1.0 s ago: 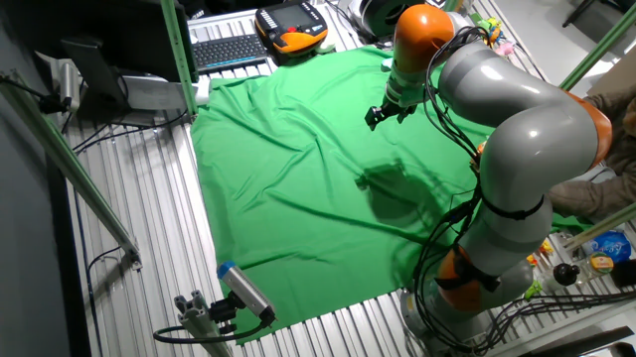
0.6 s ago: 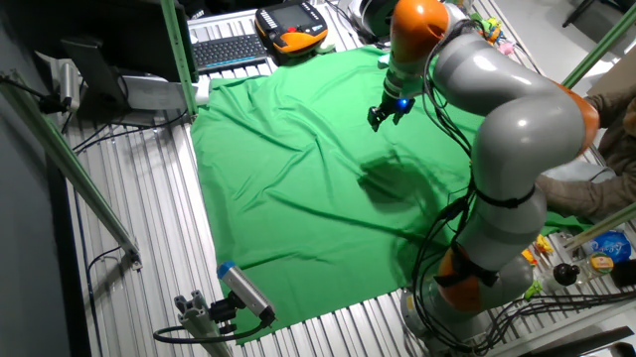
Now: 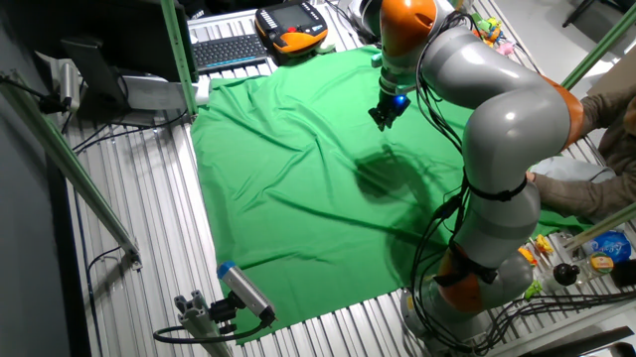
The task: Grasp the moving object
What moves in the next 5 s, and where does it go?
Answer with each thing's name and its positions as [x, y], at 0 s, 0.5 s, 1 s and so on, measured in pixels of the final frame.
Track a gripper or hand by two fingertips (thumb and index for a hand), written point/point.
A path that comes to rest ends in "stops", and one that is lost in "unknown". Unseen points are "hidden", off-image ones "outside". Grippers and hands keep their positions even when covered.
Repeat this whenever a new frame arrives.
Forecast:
cream and orange plush toy: hidden hidden hidden [462, 159] [430, 158] [410, 160] [386, 164] [374, 162] [375, 154] [372, 153] [368, 151]
hand on the left: [523, 173]/[514, 171] [523, 173]/[514, 171] [523, 173]/[514, 171] [523, 173]/[514, 171] [520, 173]/[511, 171] [516, 170]/[506, 167] [512, 166]/[502, 164] [507, 163]/[500, 163] [507, 163]/[499, 163] [511, 167]/[502, 165] [515, 169]/[506, 167]
gripper: [382, 128]/[387, 126] [384, 127]/[384, 127] [385, 127]/[385, 127] [385, 127]/[385, 127] [378, 130]/[383, 128] [366, 144]/[382, 138] [365, 150]/[389, 140] [353, 162]/[370, 156] [359, 158]/[368, 155] [358, 154]/[374, 150] [360, 158]/[377, 152]

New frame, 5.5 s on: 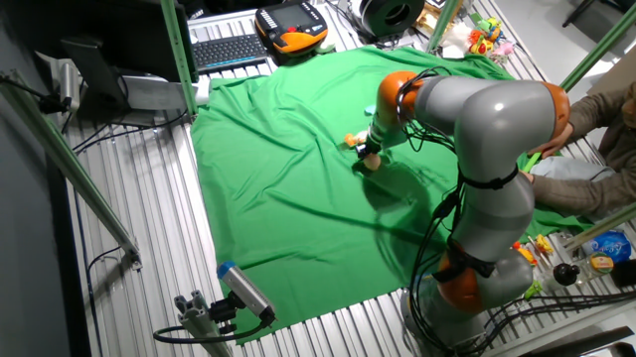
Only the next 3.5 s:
cream and orange plush toy: [365, 149] [361, 148] [360, 147] [359, 149] [359, 150] [364, 144] [370, 137] [376, 130]
hand on the left: [518, 171]/[509, 169] [518, 171]/[509, 169] [518, 170]/[509, 168] [517, 170]/[508, 168] [514, 167]/[505, 166] [518, 167]/[509, 167] [524, 167]/[515, 169] [530, 167]/[522, 172]
gripper: [361, 156]/[372, 153] [365, 151]/[367, 150] [363, 150]/[365, 150] [359, 147]/[369, 145] [355, 152]/[368, 148] [359, 150]/[365, 148] [366, 145]/[372, 143] [375, 138]/[381, 137]

